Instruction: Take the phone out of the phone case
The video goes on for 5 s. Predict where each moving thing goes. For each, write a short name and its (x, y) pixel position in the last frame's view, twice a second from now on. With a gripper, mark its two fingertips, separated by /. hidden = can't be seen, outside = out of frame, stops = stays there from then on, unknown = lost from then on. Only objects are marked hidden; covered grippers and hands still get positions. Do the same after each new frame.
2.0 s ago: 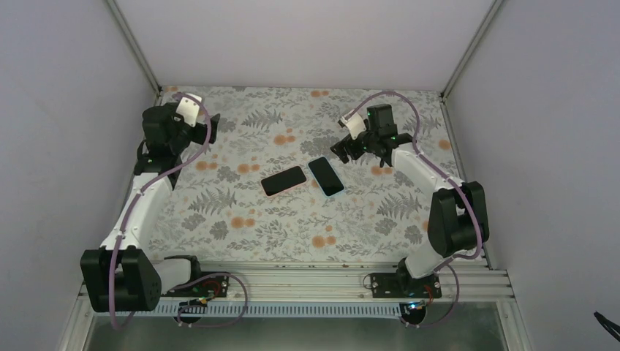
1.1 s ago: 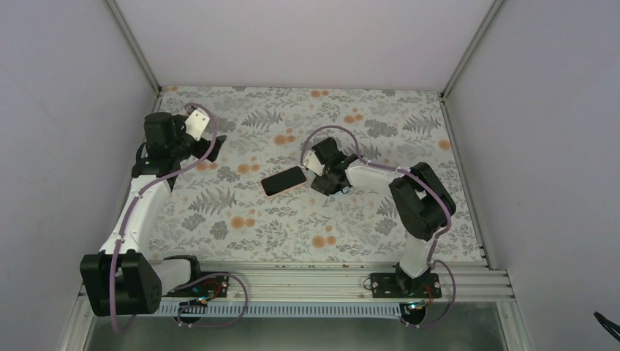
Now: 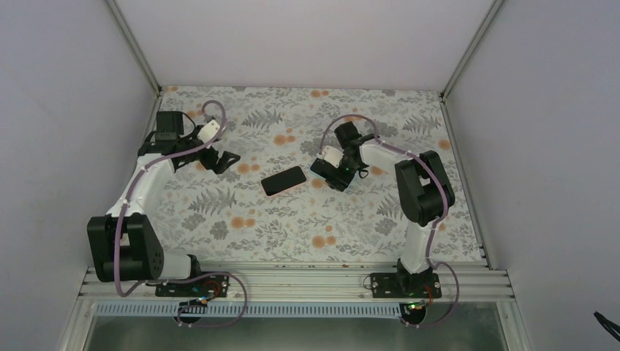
black phone with blue edges: (330, 175) (330, 175) (305, 159) (284, 148) (275, 152) (277, 161) (283, 175) (283, 173) (284, 174) (285, 177) (286, 183)
light blue phone case: (330, 175) (330, 175) (305, 159) (284, 148) (275, 152) (277, 161) (283, 175) (283, 173) (284, 174) (285, 177) (286, 183)
robot's left gripper: (221, 138)/(239, 157) (233, 132)/(246, 150) (253, 137)/(262, 145) (262, 148)/(266, 146) (265, 146)/(266, 146) (265, 146)/(266, 146) (276, 162)/(276, 164) (276, 161)/(276, 163) (279, 164)/(279, 166) (278, 167)/(277, 170) (280, 175)/(280, 178)
robot's right gripper: (332, 189)/(345, 168) (333, 188)/(342, 171) (308, 171)/(316, 150) (287, 160)/(295, 139) (279, 163)/(286, 140) (294, 167)/(304, 140) (307, 185)/(310, 160) (309, 194)/(310, 174) (306, 192)/(307, 172) (311, 187)/(312, 169) (321, 193)/(321, 175)

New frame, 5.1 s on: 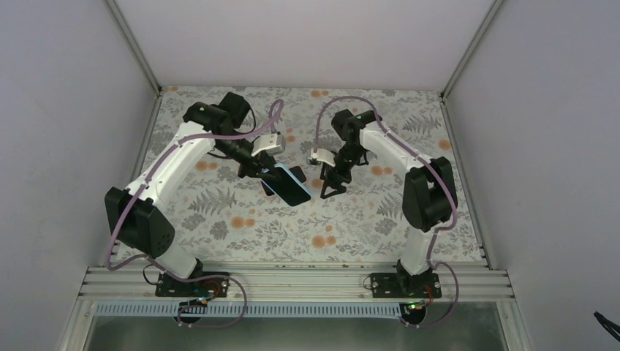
black phone with blue edges: (287, 184) (288, 181) (286, 177) (284, 170) (280, 157) (274, 141) (271, 136) (272, 134) (268, 131) (270, 123) (277, 103)
light blue phone case: (287, 184) (288, 181) (286, 177) (284, 170) (280, 157) (274, 141) (271, 136) (272, 134) (268, 131) (270, 123) (277, 103)
robot's left gripper: (280, 174)/(280, 177) (281, 171)/(281, 174) (280, 168)/(280, 171) (280, 167)/(280, 170) (288, 145)/(287, 148) (277, 130)/(277, 133) (275, 127)/(274, 130) (272, 122)/(271, 125) (267, 115)/(266, 118) (268, 113)/(264, 135) (247, 101)/(263, 134)
robot's right gripper: (322, 198)/(322, 179) (313, 200)/(312, 184) (311, 196)/(310, 181) (312, 181)/(313, 166) (295, 174)/(298, 158) (289, 156)/(295, 137) (288, 148)/(295, 130) (281, 142)/(285, 124) (273, 139)/(273, 137) (283, 126)/(284, 124) (291, 106)/(292, 104)

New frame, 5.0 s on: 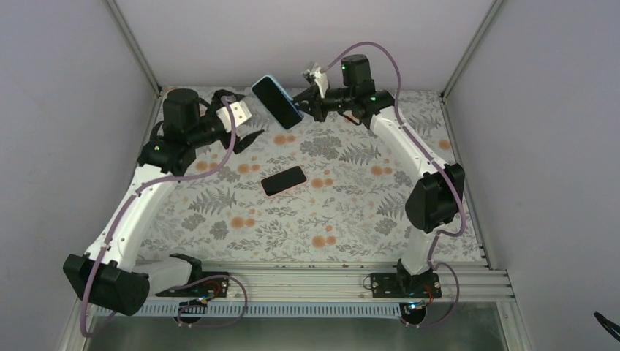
black phone with blue edges: (277, 102) (297, 96) (297, 84) (293, 80) (296, 77) (296, 77) (295, 77) (294, 76) (294, 75) (294, 64) (292, 58)
light blue phone case: (277, 102) (297, 96) (297, 84) (293, 80) (296, 77) (296, 77) (295, 77) (294, 76) (294, 75) (295, 64) (293, 58)
robot's left gripper: (243, 97)/(262, 130) (247, 83)/(272, 113) (288, 96)/(308, 126) (296, 82)/(319, 110) (289, 81)/(315, 107) (287, 77)/(314, 102) (287, 75)/(314, 100) (287, 72)/(315, 97) (287, 74)/(314, 98) (279, 67)/(308, 88) (248, 59)/(278, 69)
robot's right gripper: (293, 103)/(293, 101) (308, 102)/(309, 101) (309, 85)/(311, 85) (308, 81)/(309, 81) (309, 80)/(310, 80) (308, 80)/(310, 80) (307, 81)/(309, 80) (307, 80)/(309, 79) (306, 80)/(308, 79) (304, 73)/(306, 72) (296, 73)/(297, 73)

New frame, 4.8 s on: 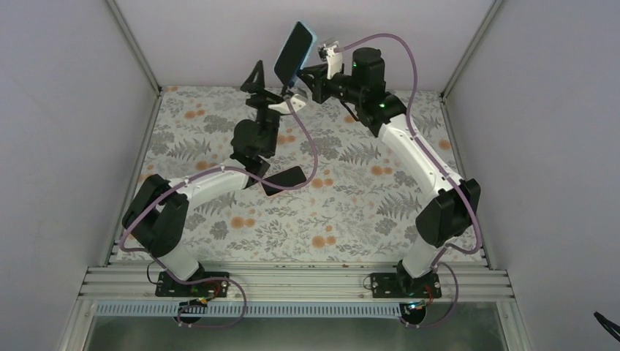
black phone with blue edges: (294, 54) (288, 65) (288, 68) (290, 70) (287, 73) (270, 99) (243, 145) (237, 162) (242, 173) stops
light blue phone case: (295, 54) (289, 65) (289, 68) (290, 70) (295, 72) (309, 102) (317, 155) (325, 172) stops
robot's left gripper: (259, 61)/(287, 76) (256, 78)/(281, 87) (278, 88)/(288, 92) (287, 90)/(289, 90) (288, 93)/(290, 93) (273, 121)/(274, 122) (238, 156)/(238, 157) (237, 170)/(237, 171) (244, 178)/(244, 189) (252, 155)/(257, 187) (221, 108)/(240, 135)
robot's right gripper: (299, 73)/(300, 72) (294, 86)/(295, 86) (293, 91)/(294, 90) (294, 91)/(295, 91) (307, 85)/(308, 85) (328, 100)/(329, 99) (332, 173)/(332, 172) (341, 177)/(348, 174) (347, 158)/(361, 150) (343, 164)/(357, 140) (301, 182)/(302, 155)

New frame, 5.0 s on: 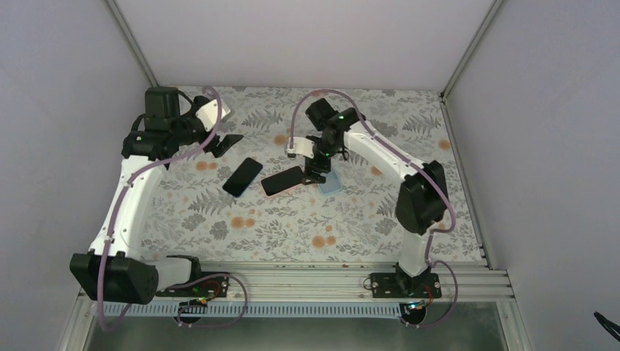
black phone in pink case: (284, 180) (284, 180) (284, 180) (284, 181) (286, 188) (292, 187) (292, 185) (294, 185) (299, 183) stops
robot's left gripper: (222, 108)/(241, 137) (201, 112)/(225, 132) (176, 119)/(202, 134) (175, 125)/(201, 141) (176, 129)/(201, 146) (179, 133)/(203, 149) (179, 134)/(204, 151) (171, 139)/(196, 156) (174, 142)/(197, 157) (175, 144)/(197, 159) (170, 149)/(193, 164)
robot's right gripper: (304, 184)/(306, 157) (266, 170)/(272, 144) (263, 160)/(272, 133) (267, 171)/(275, 145) (273, 210)/(274, 183) (296, 210)/(299, 183) (271, 202)/(272, 173) (282, 201)/(283, 172) (299, 201)/(305, 174) (293, 194)/(300, 169) (301, 192)/(310, 170)

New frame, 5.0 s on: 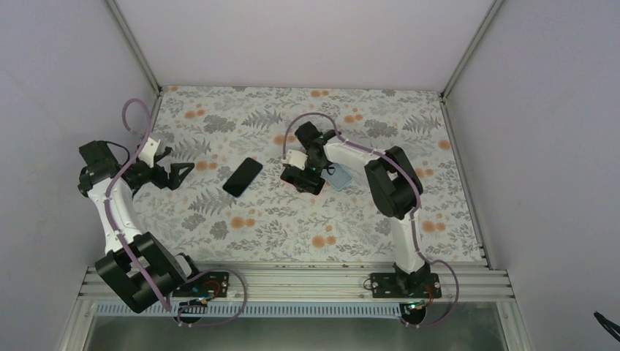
black phone in pink case: (302, 180) (303, 179) (300, 176) (291, 166) (271, 168) (267, 165) (270, 166) (269, 164) (273, 168) (278, 168) (282, 169)
robot's left gripper: (170, 149)/(193, 164) (170, 149)/(192, 164) (207, 136)/(223, 150) (252, 146)/(257, 147) (259, 154)/(263, 151) (263, 158)/(265, 157) (267, 159)/(267, 159) (264, 157)/(264, 158) (268, 162)/(269, 164) (274, 164)/(274, 165) (279, 165)/(279, 167)
robot's right gripper: (301, 192)/(310, 170) (309, 195)/(317, 177) (310, 193)/(318, 176) (296, 179)/(303, 159) (277, 178)/(283, 156) (274, 175)/(280, 153) (273, 178)/(280, 150) (305, 179)/(308, 156) (303, 185)/(302, 162) (305, 179)/(305, 159) (310, 180)/(309, 161)

